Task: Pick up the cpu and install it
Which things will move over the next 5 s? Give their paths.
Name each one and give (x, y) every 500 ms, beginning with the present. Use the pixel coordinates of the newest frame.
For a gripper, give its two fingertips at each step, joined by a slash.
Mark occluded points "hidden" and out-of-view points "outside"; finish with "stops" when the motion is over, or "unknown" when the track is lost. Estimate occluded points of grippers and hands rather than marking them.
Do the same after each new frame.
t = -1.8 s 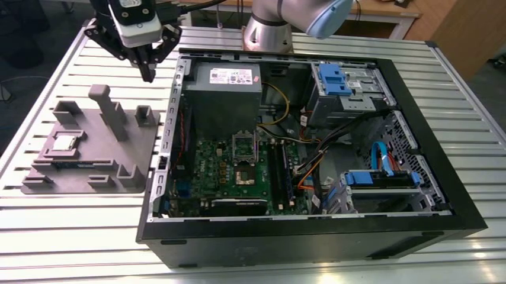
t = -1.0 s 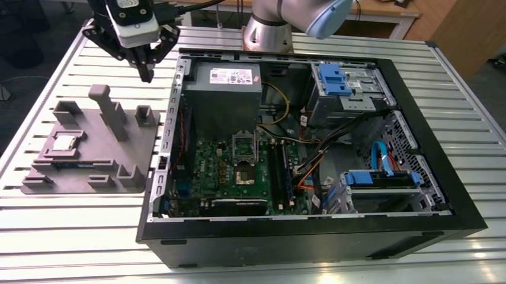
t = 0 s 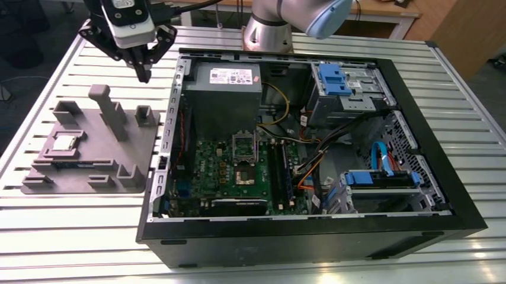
gripper: (149, 78)/(149, 78) (147, 78)/(147, 78) (145, 78)/(145, 78) (142, 79)/(142, 79) (140, 79)/(140, 79) (138, 79)/(138, 79) (137, 79)/(136, 79) (136, 79)/(135, 79) stops

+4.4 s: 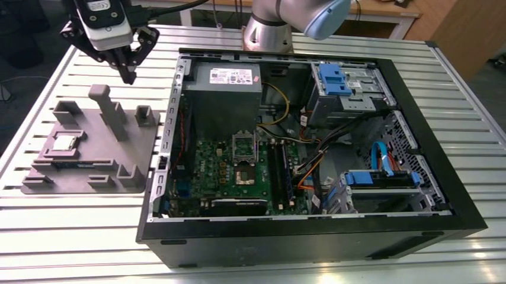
gripper: (134, 80)/(134, 80) (133, 80)/(133, 80) (131, 80)/(131, 80) (131, 80)/(131, 80) (129, 80)/(129, 80) (128, 80)/(128, 80) (128, 80)/(128, 80) (128, 80)/(128, 80) (123, 80)/(123, 80) (110, 80)/(110, 80) (96, 80)/(96, 80)

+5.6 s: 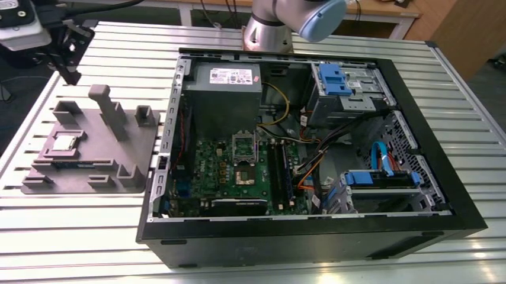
gripper: (79, 80)/(79, 80) (65, 80)/(64, 80) (51, 80)/(51, 80) (47, 80)/(47, 80) (42, 80)/(42, 80) (35, 80)/(35, 80) (34, 80)/(34, 80) (34, 80)/(34, 80) (34, 80)/(34, 80) (37, 81)/(31, 80) (44, 81)/(24, 79)

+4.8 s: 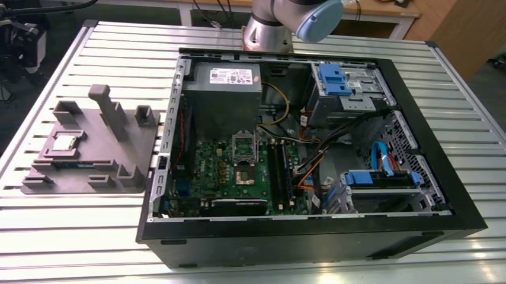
gripper: (41, 81)/(27, 80) (47, 80)/(19, 78) (50, 80)/(15, 77) (51, 81)/(16, 78) (52, 82)/(16, 79) (52, 82)/(17, 80) (53, 83)/(17, 80) stops

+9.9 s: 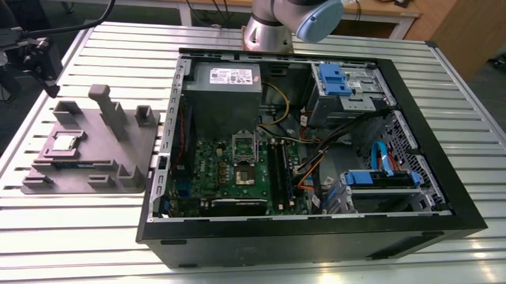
gripper: (59, 93)/(25, 90) (62, 93)/(29, 92) (65, 94)/(32, 93) (66, 96)/(34, 95) (68, 99)/(36, 99) (69, 102)/(38, 103) (68, 105)/(36, 105) stops

